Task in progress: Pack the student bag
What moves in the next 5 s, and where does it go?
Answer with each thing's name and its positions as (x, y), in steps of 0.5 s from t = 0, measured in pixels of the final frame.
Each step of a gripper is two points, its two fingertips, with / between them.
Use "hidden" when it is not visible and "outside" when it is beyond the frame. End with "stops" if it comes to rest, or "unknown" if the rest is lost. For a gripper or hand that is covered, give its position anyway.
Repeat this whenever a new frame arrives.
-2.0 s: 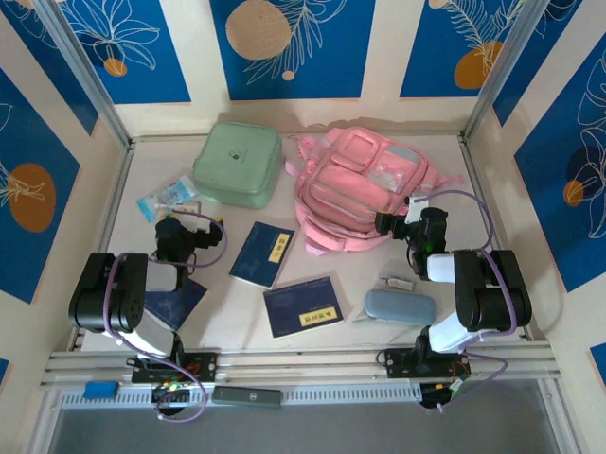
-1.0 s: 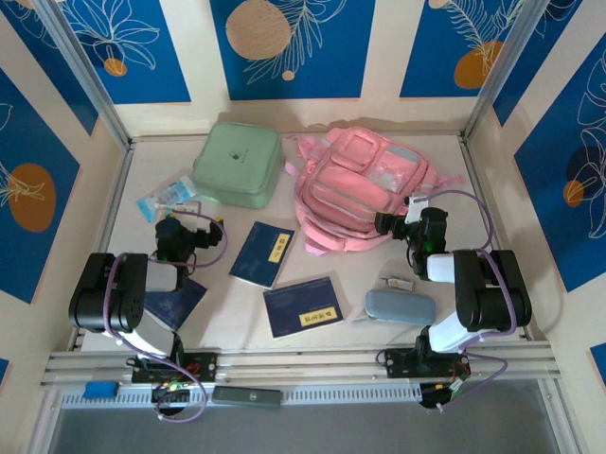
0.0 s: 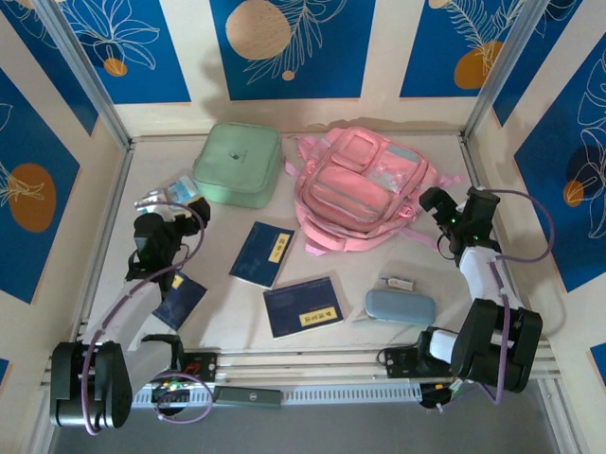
pink backpack: (363, 189) (363, 189) (357, 186) (352, 182) (347, 179) (347, 176) (347, 176) (365, 183) (366, 189) (363, 191) (362, 191)
robot's left gripper: (169, 207)/(199, 198) (205, 217)/(231, 209) (257, 233)/(281, 233) (258, 223)/(284, 223) (293, 231)/(318, 233) (316, 237)/(342, 238) (324, 229)/(350, 230) (316, 202)/(343, 203) (300, 201)/(326, 202) (344, 243)/(363, 251) (345, 242)/(360, 248)
robot's right gripper: (427, 197)/(448, 219) (377, 224)/(398, 243) (347, 224)/(368, 240) (310, 212)/(333, 226) (380, 201)/(398, 220) (392, 197)/(402, 211) (398, 204)/(398, 205) (389, 223)/(389, 223) (377, 229)/(377, 229) stops

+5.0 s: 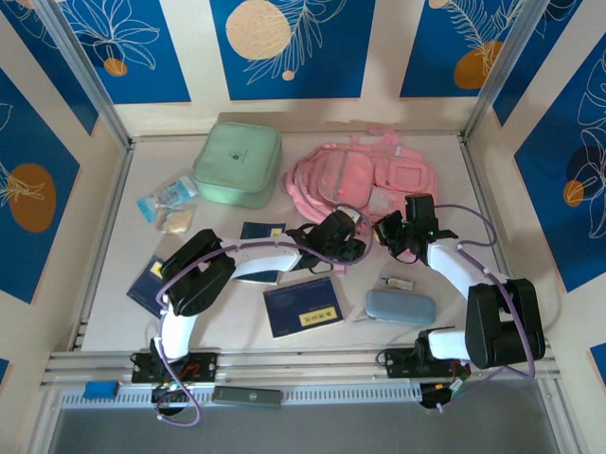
pink backpack: (362, 191) (361, 191) (361, 190) (357, 188) (352, 186) (352, 185) (354, 185) (377, 182) (374, 189) (371, 191) (359, 192)
robot's left gripper: (345, 242)/(360, 248) (346, 234)/(358, 238) (352, 231)/(353, 231) (344, 233)/(345, 234) (343, 235)/(344, 235) (350, 239)/(351, 239) (353, 242)/(354, 243) (359, 233)/(360, 234) (354, 239)/(354, 239) (356, 240)/(356, 241) (346, 245)/(347, 245)
robot's right gripper: (375, 230)/(375, 230) (374, 229)/(374, 230) (374, 227)/(374, 227) (383, 221)/(384, 222) (400, 206)/(402, 211) (365, 213)/(374, 236) (365, 226)/(365, 228) (398, 205)/(399, 207) (398, 202)/(406, 221) (366, 220)/(374, 236) (381, 226)/(382, 226)

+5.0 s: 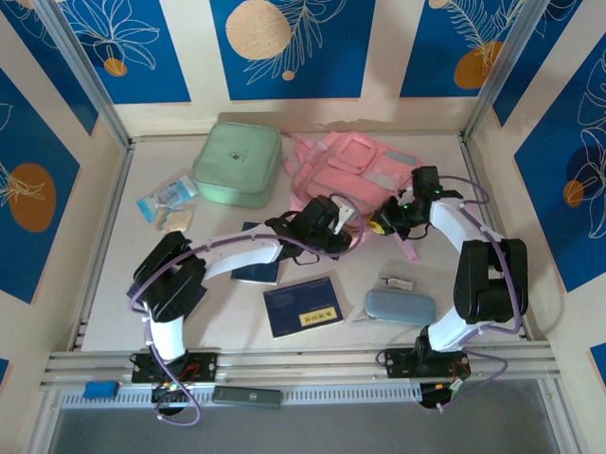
robot's left gripper: (348, 242)/(349, 242) (346, 243)/(347, 243) (351, 244)/(352, 245) (351, 246)/(352, 246) (342, 243)/(343, 244) (304, 214)/(305, 214) (293, 197)/(294, 197) (288, 187)/(297, 188) (281, 191)/(300, 194) (289, 255)/(307, 263) (286, 270)/(303, 276)
robot's right gripper: (373, 225)/(373, 225) (397, 211)/(405, 221) (375, 228)/(386, 250) (363, 232)/(369, 246) (377, 237)/(378, 238) (399, 218)/(400, 219) (393, 217)/(394, 217) (385, 216)/(386, 217) (360, 216)/(380, 227) (329, 280)/(357, 285) (320, 323)/(346, 321)

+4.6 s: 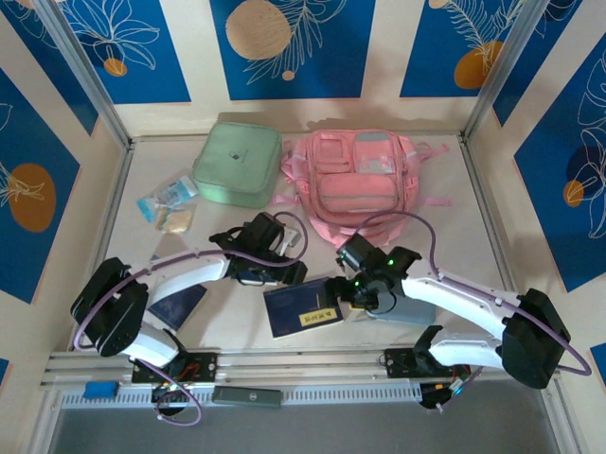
navy book with yellow label: (303, 306) (300, 300) (296, 293) (294, 287) (295, 287) (296, 287) (296, 286) (296, 285) (297, 284) (299, 283) (303, 257)
dark blue book with yellow label: (259, 253) (256, 253) (254, 253) (252, 254) (251, 255) stops
robot's left gripper: (284, 267)/(302, 274) (288, 272)/(305, 277) (278, 274)/(294, 277) (269, 282)/(286, 283) (269, 291)/(286, 290) (272, 292)/(288, 290) (273, 292)/(287, 289) (272, 292)/(287, 290) (272, 292)/(287, 290) (273, 294)/(290, 292) (257, 267)/(278, 265)
robot's right gripper: (325, 303)/(351, 304) (316, 328)/(341, 325) (311, 304)/(335, 305) (295, 253)/(316, 257) (311, 284)/(332, 289) (309, 286)/(329, 292) (302, 287)/(322, 291) (307, 284)/(320, 287) (310, 280)/(314, 281) (310, 280)/(310, 280) (318, 261)/(318, 261)

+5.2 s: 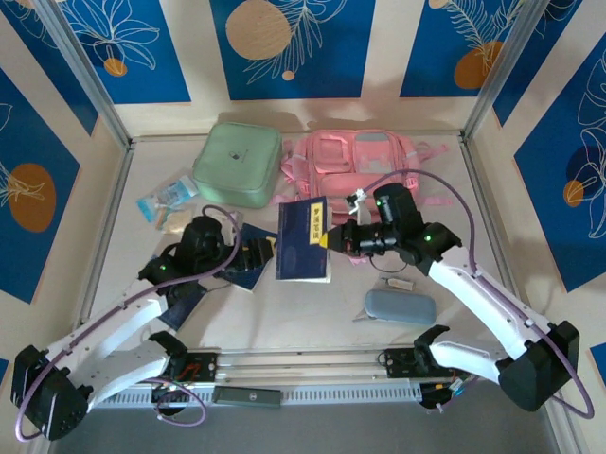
navy book with yellow label: (304, 239) (305, 209) (313, 200) (320, 190) (326, 183) (349, 186) (392, 191) (411, 204) (412, 207) (412, 208) (415, 214)
robot's left gripper: (253, 252)/(272, 248) (280, 226)/(289, 224) (292, 215)/(293, 215) (308, 197)/(309, 196) (310, 200)/(311, 199) (307, 200)/(311, 200) (313, 194)/(325, 203) (350, 203)/(360, 222) (352, 206)/(359, 221) (357, 208)/(357, 209) (356, 188)/(357, 189)
robot's right gripper: (323, 242)/(324, 242) (328, 212)/(328, 212) (332, 207)/(334, 208) (339, 203)/(346, 216) (337, 204)/(339, 210) (342, 206)/(342, 207) (392, 212)/(393, 213) (410, 222)/(411, 224) (409, 223)/(410, 225) (409, 224)/(410, 226) (411, 231)/(412, 232)

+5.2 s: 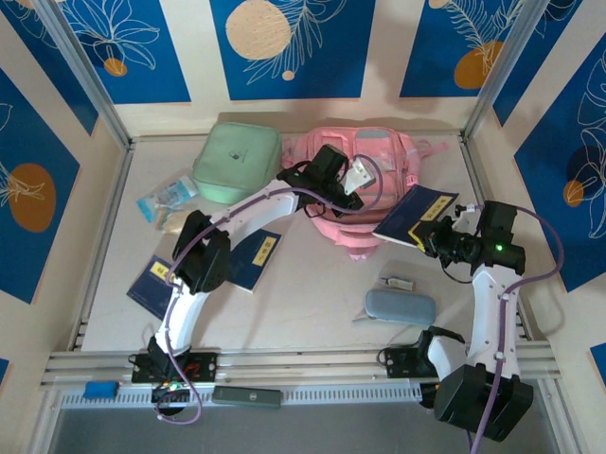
pink backpack: (358, 186) (358, 189) (358, 201) (357, 203) (356, 205) (356, 202) stops
navy book with yellow label: (416, 217) (419, 216) (430, 215) (430, 217) (431, 218) (430, 222) (412, 228) (377, 230) (365, 210) (353, 197) (353, 200)
robot's left gripper: (356, 199)/(360, 204) (361, 220)/(367, 228) (350, 261)/(355, 267) (349, 231)/(358, 245) (347, 231)/(352, 240) (353, 215)/(354, 216) (359, 169)/(359, 169) (359, 166)/(359, 167) (358, 160)/(358, 161) stops
robot's right gripper: (412, 232)/(413, 234) (414, 232)/(415, 234) (424, 230)/(425, 232) (426, 231)/(426, 233) (425, 234)/(425, 236) (424, 235)/(424, 237) (415, 243)/(416, 245) (375, 243)/(377, 245) (366, 223)/(367, 224) (360, 208)/(369, 215) (361, 237)/(361, 237)

